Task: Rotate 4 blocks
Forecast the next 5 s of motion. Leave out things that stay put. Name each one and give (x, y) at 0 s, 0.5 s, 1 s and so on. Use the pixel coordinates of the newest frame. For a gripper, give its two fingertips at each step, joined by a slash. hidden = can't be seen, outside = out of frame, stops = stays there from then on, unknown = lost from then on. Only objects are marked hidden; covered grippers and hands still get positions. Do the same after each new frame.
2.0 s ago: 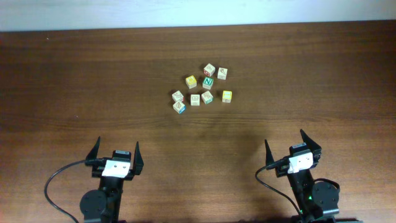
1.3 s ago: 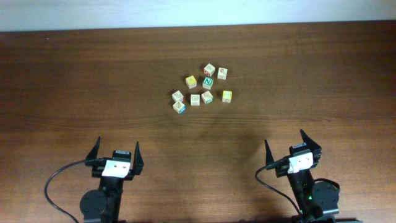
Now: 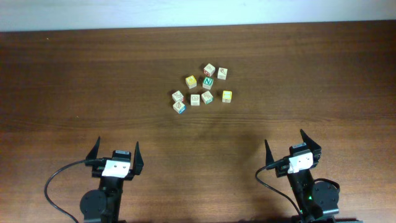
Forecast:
yellow-edged wooden block: (227, 97) (227, 97) (227, 97) (227, 97) (227, 97) (231, 106) (237, 117) stops
green N block: (208, 82) (208, 82) (208, 82) (208, 82) (208, 82) (208, 82) (208, 82) (208, 82) (209, 86) (216, 103) (223, 120)
left gripper: (100, 137)/(137, 141) (98, 133)/(137, 138) (85, 85)/(131, 95) (150, 70)/(153, 74) (136, 70)/(137, 77) stops
right gripper: (265, 139)/(301, 129) (264, 139)/(299, 129) (260, 110)/(297, 91) (226, 82)/(238, 93) (221, 95)/(235, 97) (224, 106)/(238, 106) (230, 117)/(243, 118) (217, 100)/(230, 102) (204, 85)/(217, 87) (210, 101)/(223, 104) (217, 118)/(230, 120)

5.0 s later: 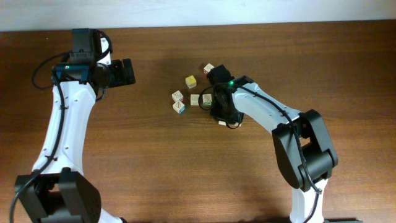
green-sided wooden block: (207, 100) (207, 100) (209, 102) (212, 120) (215, 120) stops
blue-edged wooden block: (195, 100) (195, 100) (195, 100) (195, 100) (195, 99) (198, 98) (201, 96) (204, 95) hidden (200, 103) (204, 124)
right gripper: (217, 118)/(230, 120) (202, 87)/(218, 89) (202, 102)/(215, 102) (206, 117)/(219, 118) (208, 116)/(221, 116) (203, 107)/(217, 106) (198, 99)/(213, 97) (194, 93)/(210, 92) (193, 99)/(207, 101) (193, 103)/(208, 103) (196, 122)/(208, 122)

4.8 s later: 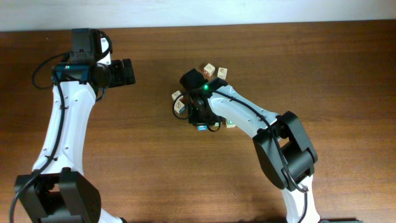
yellow-edged wooden block: hidden hidden (240, 120) (244, 122) (245, 122) (245, 122) (245, 123) (245, 124) (242, 123) (233, 122) (223, 120)
green N block: (231, 121) (231, 121) (231, 121) (235, 122) (236, 122) (236, 122) (236, 122) (236, 123) (233, 122) (224, 121) (214, 120)
green-sided wooden block: (217, 120) (219, 120) (222, 120) (227, 119) (227, 120) (226, 122) (226, 122) (226, 122) (224, 121) (215, 121) (205, 120)
blue-edged wooden block: (202, 124) (207, 123) (213, 122) (217, 120) (218, 120) (218, 120) (218, 120) (218, 120) (215, 120) (206, 120) (197, 120)
left gripper: (133, 70)/(134, 78) (133, 70)/(134, 78) (133, 70)/(134, 78) (133, 70)/(134, 78) (133, 70)/(134, 78) (133, 70)/(134, 78) (133, 70)/(134, 78) (133, 70)/(134, 78) (133, 70)/(134, 78) (133, 70)/(134, 78) (154, 86)/(155, 92)
right gripper: (195, 122)/(209, 122) (197, 121)/(207, 121) (199, 120)/(206, 120) (218, 114)/(223, 114) (231, 108)/(236, 109) (238, 104)/(243, 105) (241, 111)/(246, 112) (244, 117)/(248, 118) (245, 119)/(247, 121) (242, 117)/(243, 119) (237, 108)/(238, 111)

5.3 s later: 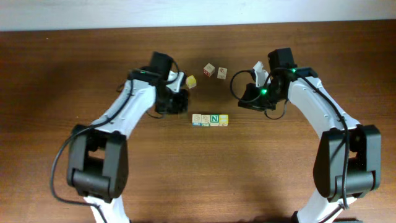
yellow-edged wooden block: (223, 120) (224, 120) (229, 121) (229, 121) (229, 121) (227, 120) (221, 118) (211, 116) (202, 113) (196, 111) (196, 111)
green N block: (214, 120) (215, 120) (219, 120) (220, 120) (220, 121) (217, 120) (212, 119) (206, 117) (199, 116) (196, 115) (196, 115)
green-sided wooden block: (205, 120) (207, 120) (211, 121) (212, 121) (211, 121) (209, 120) (204, 119) (201, 119) (198, 119) stops
left gripper: (186, 109)/(186, 112) (191, 115)/(191, 118) (195, 117)/(195, 119) (197, 116)/(197, 119) (198, 116)/(198, 118) (195, 115)/(195, 118) (191, 116)/(191, 118) (190, 116)/(190, 119) (190, 116)/(190, 119) (183, 103)/(183, 106) (172, 77)/(172, 81)
right gripper: (238, 103)/(238, 106) (239, 113)/(239, 116) (238, 117)/(238, 120) (238, 117)/(238, 120) (235, 118)/(235, 121) (232, 117)/(232, 120) (226, 115)/(226, 118) (215, 112)/(216, 115) (204, 110)/(205, 113) (197, 108)/(198, 111) (198, 105)/(199, 108)

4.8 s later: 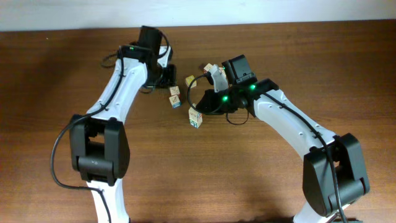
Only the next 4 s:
left gripper: (174, 82)/(174, 85) (170, 69)/(170, 73) (142, 31)/(142, 38) (142, 31)/(142, 38) (142, 31)/(142, 38) (142, 31)/(142, 38) (145, 39)/(145, 46) (123, 84)/(140, 89) (101, 129)/(135, 132)
right gripper: (197, 107)/(198, 110) (199, 102)/(200, 105) (278, 87)/(306, 93) (297, 95)/(342, 95) (282, 129)/(320, 126) (277, 134)/(312, 131) stops

